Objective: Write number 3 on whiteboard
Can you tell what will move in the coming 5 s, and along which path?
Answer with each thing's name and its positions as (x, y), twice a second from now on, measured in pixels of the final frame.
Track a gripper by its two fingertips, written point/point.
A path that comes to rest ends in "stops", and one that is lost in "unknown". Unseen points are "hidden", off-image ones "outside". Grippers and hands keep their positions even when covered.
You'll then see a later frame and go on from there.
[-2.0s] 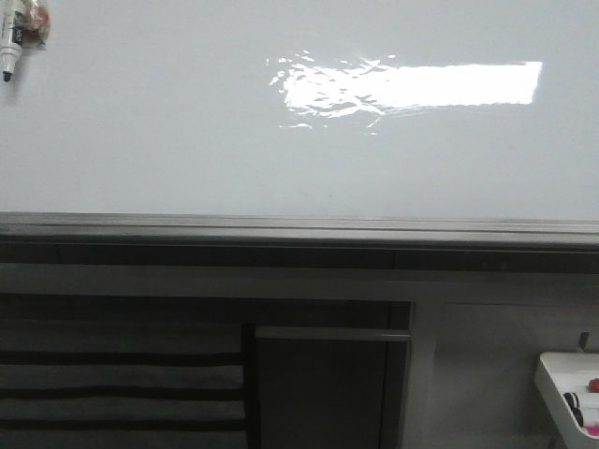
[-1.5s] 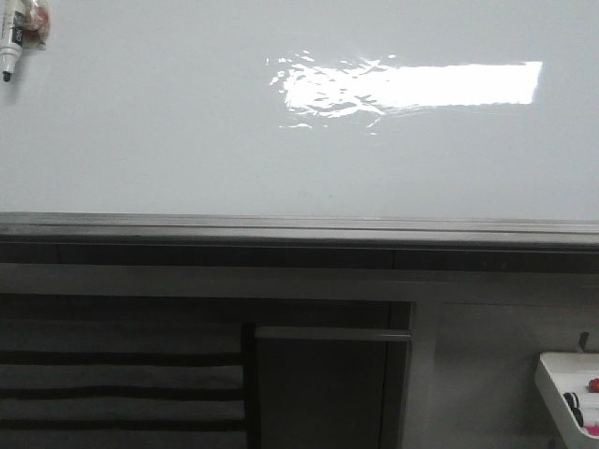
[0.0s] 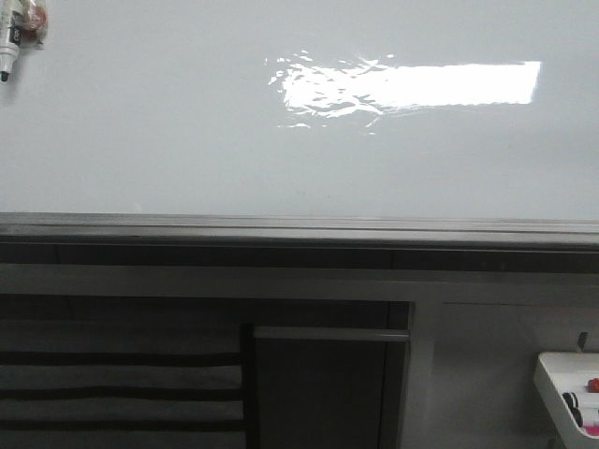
white marker with taped red magnet: (17, 4) (17, 4) (17, 4) (17, 4) (17, 4) (17, 4) (18, 4) (22, 4) (40, 1) (90, 0) (188, 0)
left gripper: outside outside outside outside outside outside (54, 58)/(55, 11) (45, 55)/(56, 9) (36, 50)/(42, 6) (63, 54)/(67, 10) (146, 73)/(149, 23)

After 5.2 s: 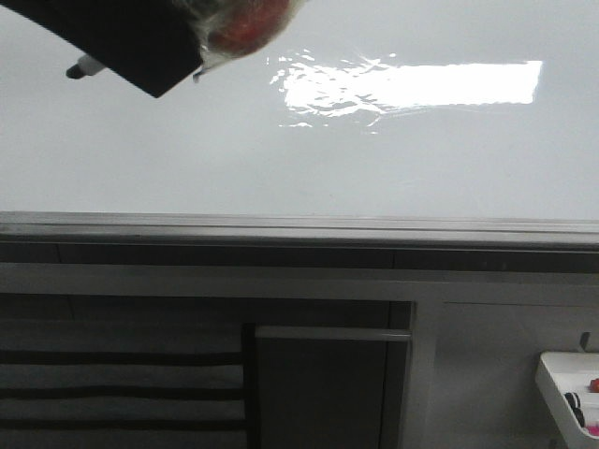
white marker with taped red magnet: (227, 0) (226, 0) (226, 0) (232, 6) (432, 0) (421, 12) (406, 30) (384, 59) (403, 107) (414, 140) (400, 76)
left gripper: (179, 80)/(183, 28) (178, 81)/(182, 29) (173, 89)/(180, 28) (166, 78)/(168, 14) outside outside outside outside outside outside outside
right gripper: outside outside (292, 0)/(281, 0) (296, 7)/(285, 0) outside outside (416, 26)/(437, 26) (390, 55)/(410, 50) (409, 103)/(429, 96) (425, 136)/(443, 129) (427, 74)/(432, 70)

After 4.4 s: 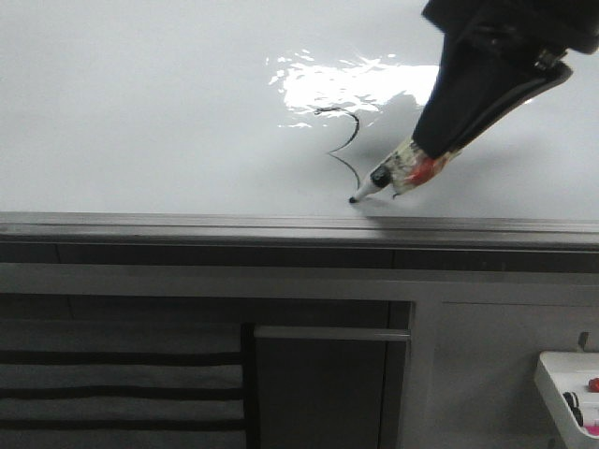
white marker with taped red magnet: (416, 152) (402, 89) (388, 25) (383, 0) (383, 0) (346, 0) (246, 0) (0, 2) (28, 35) (60, 54) (59, 59)
left gripper: outside outside (240, 89)/(234, 28) (318, 95)/(306, 36) (349, 103)/(336, 48) (318, 81)/(311, 37) (233, 63)/(231, 23) (0, 68)/(0, 33) (25, 98)/(12, 48) (48, 98)/(28, 30) outside
right gripper: (424, 149)/(446, 140) (427, 87)/(435, 82) (429, 25)/(424, 23) (430, 0)/(419, 0) (430, 0)/(419, 0) outside outside outside outside outside outside

